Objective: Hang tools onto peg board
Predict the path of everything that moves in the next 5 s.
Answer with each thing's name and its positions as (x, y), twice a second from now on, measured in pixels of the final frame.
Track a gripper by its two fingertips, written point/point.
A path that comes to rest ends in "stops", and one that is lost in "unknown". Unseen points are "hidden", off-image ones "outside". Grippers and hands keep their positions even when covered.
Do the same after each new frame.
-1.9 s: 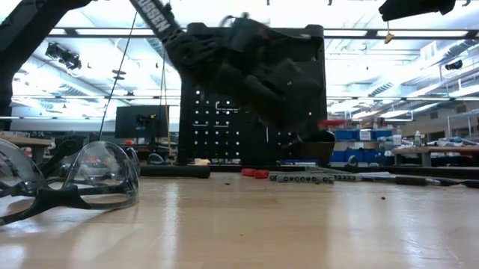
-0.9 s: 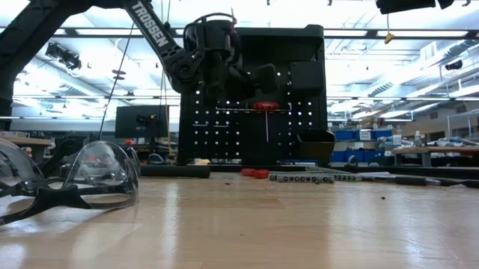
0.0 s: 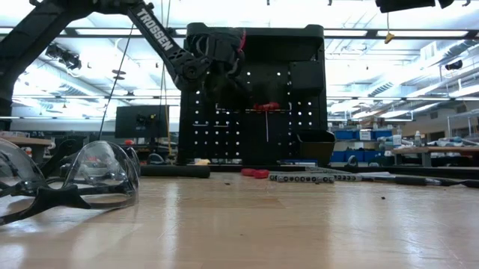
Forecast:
red T-handle hex key: (242, 102) (242, 112) stops
red T-handle hex key: (270, 174) (270, 174) (270, 174) (270, 174) (270, 174) (269, 172) (266, 165) (269, 139) (274, 107) (268, 111) (266, 114)
robot's left gripper: (244, 108)/(244, 108) (242, 113)/(247, 112) (244, 122)/(257, 123) (274, 133)/(280, 132) (274, 149)/(276, 150) (269, 172)/(272, 175) (255, 183)/(255, 183) (275, 138)/(275, 138) (268, 112)/(268, 112) (260, 121)/(260, 121) (264, 118)/(264, 118)
robot's right gripper: (378, 5)/(382, 10) (378, 4)/(382, 10) (379, 5)/(382, 11) (378, 12)/(382, 18) (333, 34)/(337, 38) (317, 24)/(320, 31) (314, 20)/(316, 28) (305, 43)/(309, 48) (307, 71)/(308, 67) (302, 100)/(299, 92) (299, 108)/(294, 101)

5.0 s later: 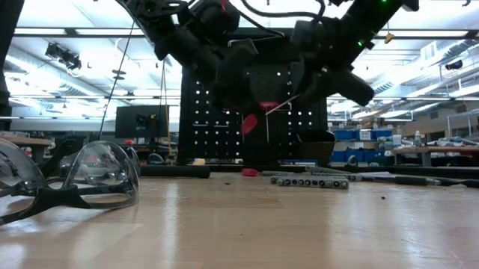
red T-handle hex key: (266, 114) (264, 115) (264, 120) (267, 146) (269, 171) (269, 171) (269, 171) (268, 164) (257, 97) (250, 54) (249, 42)
robot's left gripper: (264, 118)/(264, 118) (265, 117)/(265, 117) (263, 115)/(267, 114) (258, 116)/(264, 116) (254, 127)/(261, 126) (243, 135)/(250, 133) (231, 130)/(237, 128) (231, 131)/(237, 128) (238, 109)/(245, 102) (246, 74)/(253, 63) (261, 60)/(265, 54)
robot's right gripper: (299, 108)/(294, 101) (291, 115)/(291, 114) (300, 123)/(300, 123) (314, 139)/(314, 138) (301, 143)/(297, 138) (286, 163)/(282, 159) (297, 178)/(293, 174) (296, 167)/(296, 167) (279, 118)/(279, 118) (255, 78)/(255, 78) (253, 72)/(253, 72)

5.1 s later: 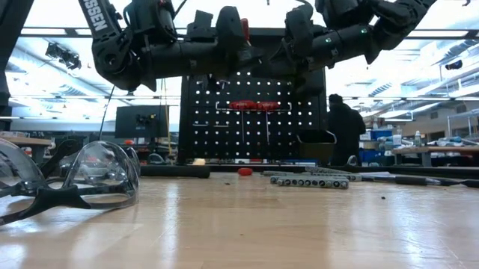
red T-handle hex key: (249, 41) (249, 55) (246, 97) (246, 91) (255, 100) (253, 103) (250, 111) stops
robot's left gripper: (262, 53)/(262, 52) (260, 66)/(260, 66) (250, 103)/(250, 103) (251, 95)/(251, 95) (260, 110)/(260, 110) (253, 110)/(253, 110) (251, 119)/(251, 119) (250, 120)/(250, 120) (249, 121)/(259, 121) (251, 127)/(262, 131) (248, 152)/(249, 154)
robot's right gripper: (253, 72)/(253, 72) (258, 81)/(261, 88) (276, 102)/(283, 111) (277, 105)/(283, 111) (277, 104)/(283, 110) (279, 88)/(284, 95) (279, 83)/(283, 91) (280, 83)/(283, 91) (281, 86)/(284, 93) (287, 93)/(290, 100) (294, 75)/(296, 84)

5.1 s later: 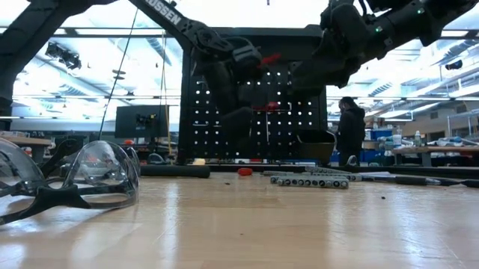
red T-handle hex key: (253, 173) (251, 173) (245, 173) (244, 173) (240, 173) (235, 170) (242, 158) (259, 142) (276, 126) (283, 118) (288, 113)
robot's left gripper: (248, 154)/(250, 156) (244, 164)/(249, 166) (237, 171)/(243, 172) (244, 172)/(243, 174) (251, 164)/(251, 166) (240, 179)/(240, 179) (260, 128)/(260, 128) (270, 129)/(270, 129) (284, 122)/(284, 122) (292, 114)/(292, 114) (300, 107)/(300, 107)
robot's right gripper: (294, 75)/(295, 85) (293, 74)/(294, 83) (292, 73)/(294, 82) (293, 74)/(294, 83) (293, 74)/(294, 83) (293, 73)/(294, 82) (300, 86)/(301, 92) (312, 91)/(315, 88) (313, 104)/(312, 102) stops

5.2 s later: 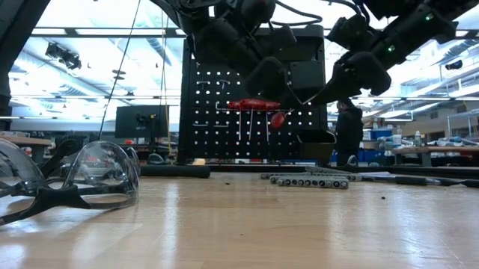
red T-handle hex key: (290, 111) (294, 100) (298, 88) (293, 71) (287, 58) (286, 60) (283, 65) (280, 69) (273, 78) (261, 91) (249, 104)
robot's left gripper: (300, 108)/(300, 108) (285, 95)/(288, 96) (303, 80)/(307, 75) (283, 59)/(285, 49) (294, 60)/(297, 49) (297, 51)/(299, 41) (304, 34)/(305, 34) (297, 61)/(297, 61) (268, 100)/(268, 100) (258, 118)/(258, 118) (249, 113)/(249, 113)
robot's right gripper: (313, 105)/(313, 105) (315, 107)/(315, 107) (318, 95)/(318, 95) (309, 61)/(309, 61) (304, 59)/(304, 59) (304, 60)/(304, 60) (300, 62)/(300, 62) (302, 65)/(307, 63) (304, 79)/(312, 77) stops

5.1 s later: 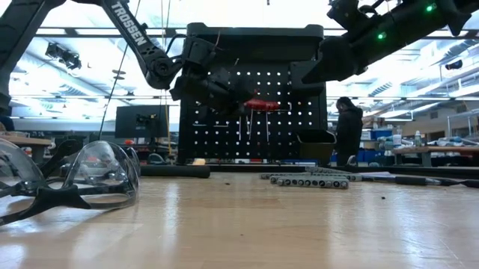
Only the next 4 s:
red T-handle hex key: (246, 107) (263, 93) (278, 102) (278, 106) (277, 108) (276, 111) stops
robot's left gripper: (252, 112)/(252, 112) (267, 96)/(267, 96) (281, 109)/(281, 109) (284, 114)/(284, 114) (279, 118)/(279, 118) (275, 122)/(282, 119) (269, 134)/(278, 132) (260, 135)/(265, 133) (269, 147)/(271, 149)
robot's right gripper: (303, 82)/(310, 80) (296, 77)/(302, 76) (300, 66)/(306, 65) (305, 53)/(311, 53) (305, 52)/(310, 53) (304, 51)/(310, 52) (305, 51)/(311, 52) (309, 68)/(313, 68) (311, 82)/(313, 85)

